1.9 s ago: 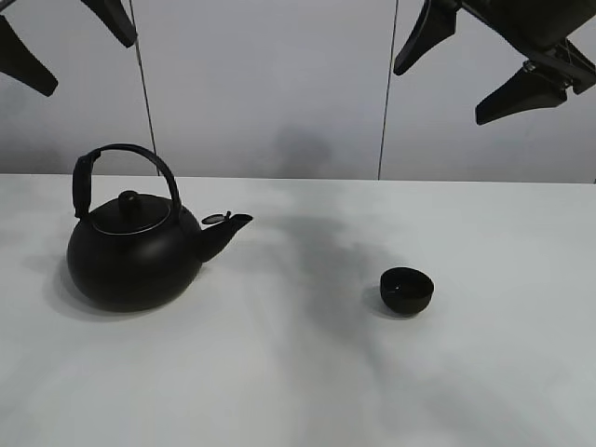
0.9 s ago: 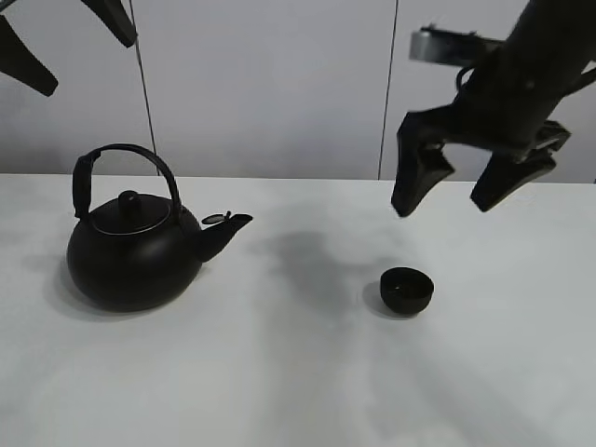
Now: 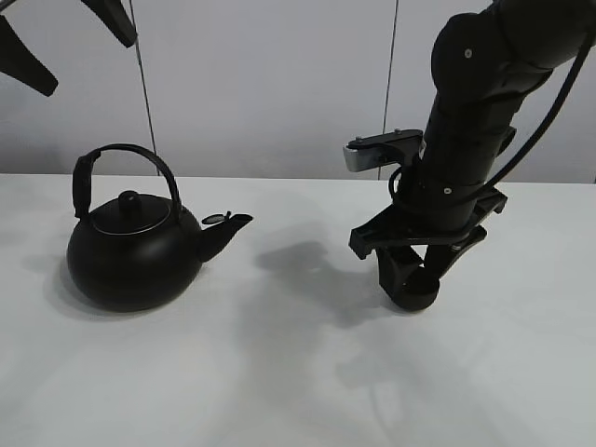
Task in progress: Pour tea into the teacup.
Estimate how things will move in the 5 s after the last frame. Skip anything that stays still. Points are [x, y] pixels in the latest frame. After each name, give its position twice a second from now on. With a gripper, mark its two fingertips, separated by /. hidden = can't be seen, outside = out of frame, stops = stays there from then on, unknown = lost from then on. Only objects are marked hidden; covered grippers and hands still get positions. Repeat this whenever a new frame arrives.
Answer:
small black teacup: [413, 289] [382, 253] [310, 255] [285, 267] [289, 267] [289, 269] stops
right gripper: [393, 294]/[431, 277] [360, 256]/[400, 244] [289, 261]/[327, 243] [264, 276]/[301, 254] [269, 275]/[308, 251] [269, 278]/[313, 249] outside outside outside outside outside

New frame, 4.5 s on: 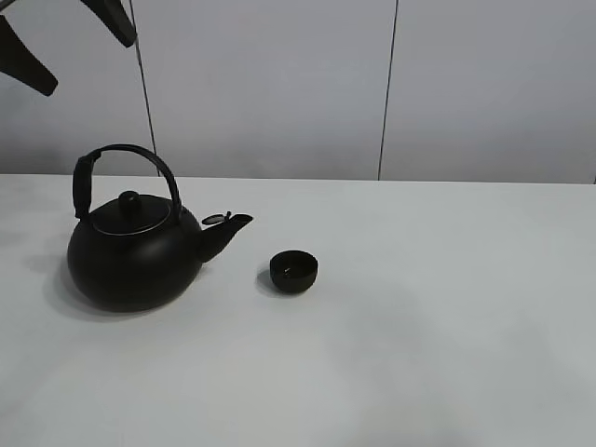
left gripper: [52, 90]/[131, 42] [53, 88]/[132, 40] [54, 86]/[133, 38] [55, 84]/[133, 36] [56, 82]/[133, 35] outside [48, 150]/[85, 155] [78, 187]/[110, 188] [75, 174]/[103, 174] [91, 179]/[118, 180] [96, 174]/[122, 176]

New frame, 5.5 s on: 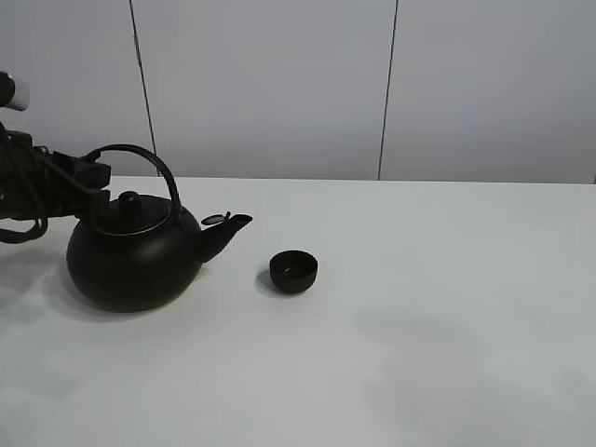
black teapot: [141, 244] [139, 245] [141, 245] [178, 214] [182, 209] [183, 211] [183, 213] [184, 219] stops
left gripper: [106, 198]/[109, 174] [105, 201]/[107, 174] [115, 195]/[117, 170] [153, 169]/[155, 143] [159, 161]/[161, 137] [163, 163]/[166, 138] [164, 165]/[167, 139] [164, 172]/[171, 143] [167, 172]/[173, 142] [170, 172]/[176, 142] [171, 176]/[176, 143]

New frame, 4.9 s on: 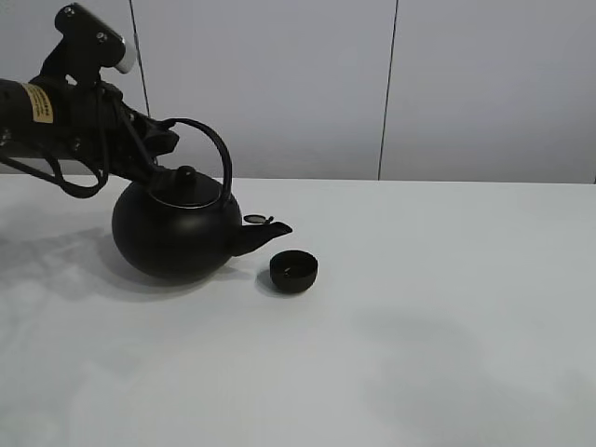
black teapot: [184, 218] [185, 219] [187, 216] [186, 218] [185, 218] [183, 221] [187, 217] [191, 213] [199, 195] [175, 219] [171, 238]
left gripper: [170, 176]/[176, 142] [171, 178]/[178, 144] [173, 175]/[180, 142] [172, 177]/[179, 142] [171, 177]/[179, 142] [169, 180]/[178, 145] [173, 176]/[181, 142] [178, 172]/[185, 139] [175, 150]/[174, 126] [145, 172]/[142, 150] [140, 190]/[138, 167]

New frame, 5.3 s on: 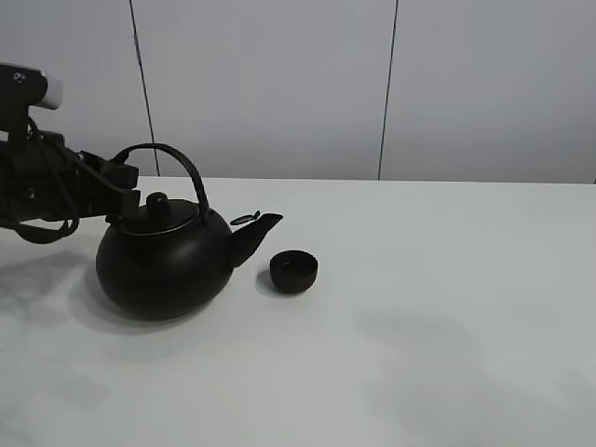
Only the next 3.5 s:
left gripper: [138, 200]/[137, 176] [139, 206]/[142, 180] [141, 197]/[159, 169] [115, 182]/[154, 172] outside outside outside outside

